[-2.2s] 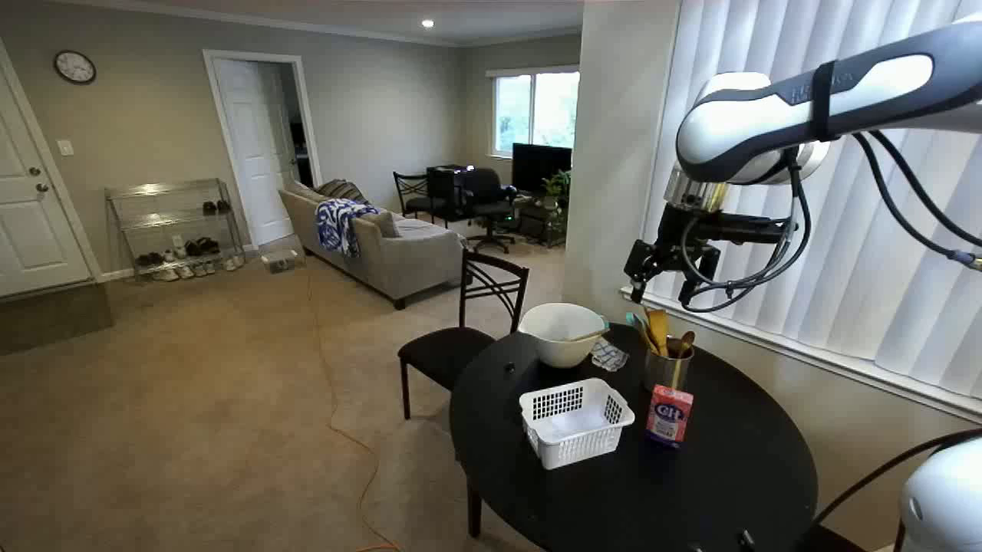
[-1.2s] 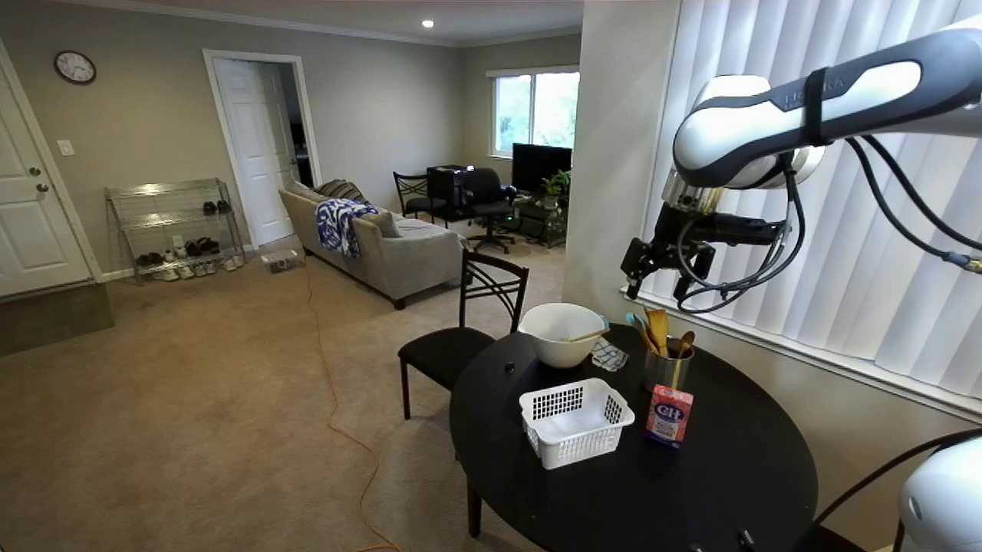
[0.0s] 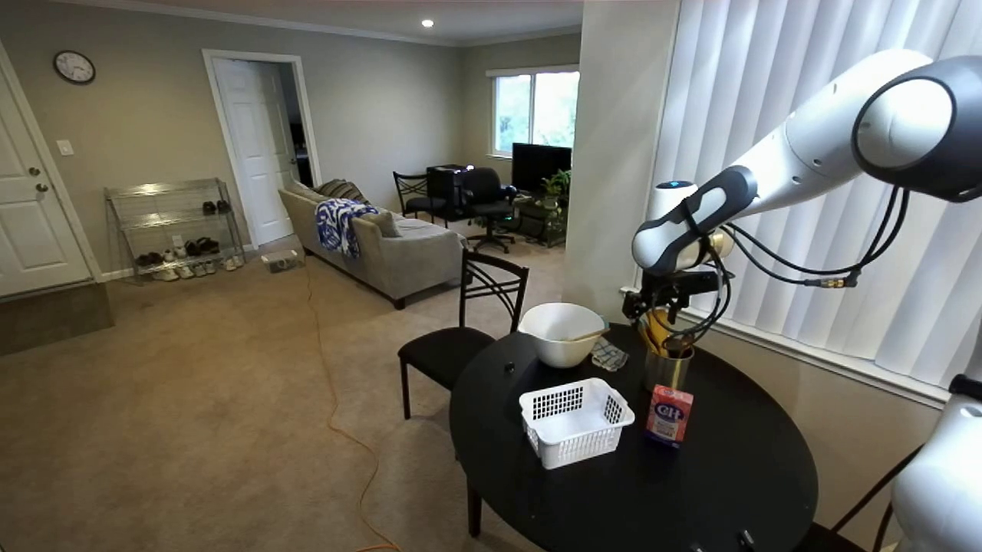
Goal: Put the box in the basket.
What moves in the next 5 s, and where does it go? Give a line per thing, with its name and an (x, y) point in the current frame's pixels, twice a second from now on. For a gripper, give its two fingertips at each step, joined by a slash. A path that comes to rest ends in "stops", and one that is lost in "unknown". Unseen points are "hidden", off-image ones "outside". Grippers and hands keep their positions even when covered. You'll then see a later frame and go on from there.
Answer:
gripper: (670, 323)/(637, 329) (668, 323)/(634, 330) (671, 330)/(640, 339) (668, 354)/(643, 368) (673, 356)/(657, 374) (680, 376)/(669, 394) (680, 374)/(668, 392) (683, 374)/(673, 392) (682, 389)/(670, 404) (669, 376)/(657, 393) (679, 390)/(668, 408)

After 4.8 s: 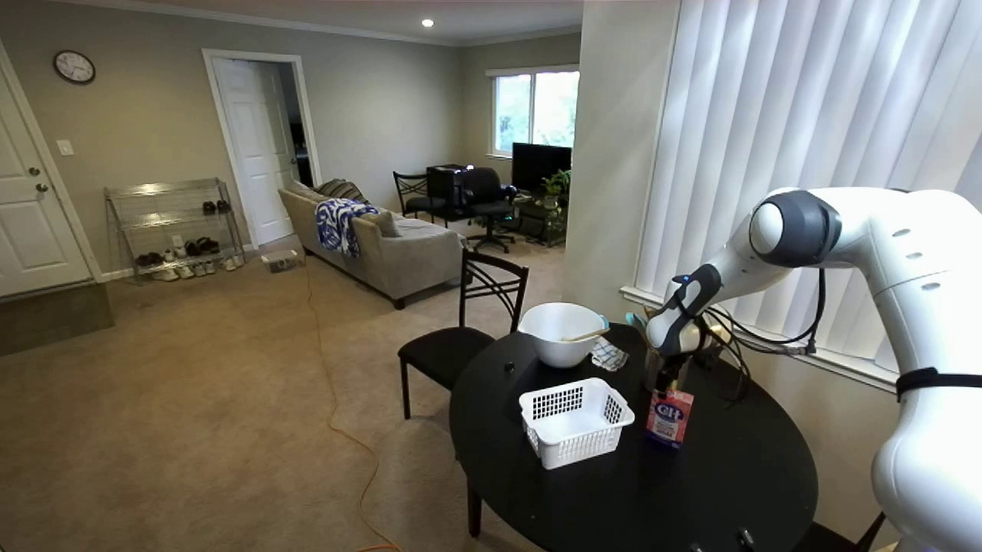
pink sugar box: (669, 416) (669, 416) (669, 415) (671, 409) (663, 386) (631, 345) (609, 345) (614, 364) (612, 374) (602, 384) (601, 399)
gripper: (674, 380)/(663, 398) (682, 400)/(670, 418) (681, 394)/(668, 410) (678, 396)/(672, 405) (670, 371)/(666, 379) (632, 337)/(629, 346) (611, 331)/(607, 340) (617, 345)/(609, 352) (618, 355)/(609, 359) (606, 363)/(596, 366) (609, 387)/(599, 390)

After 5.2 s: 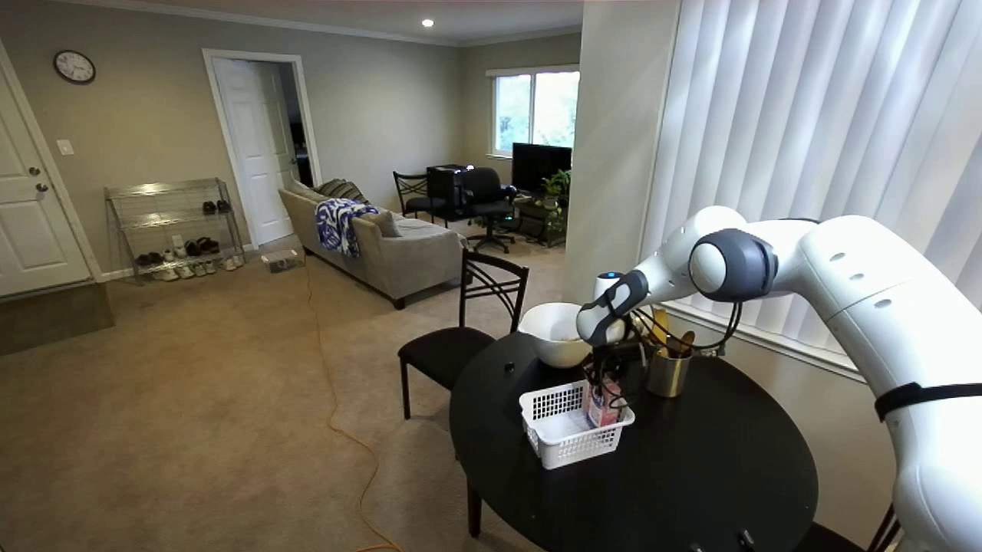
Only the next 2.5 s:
gripper: (610, 392)/(600, 394) (616, 390)/(599, 393) (624, 375)/(596, 381) (641, 359)/(613, 364) (651, 350)/(621, 355) (651, 351)/(621, 356)

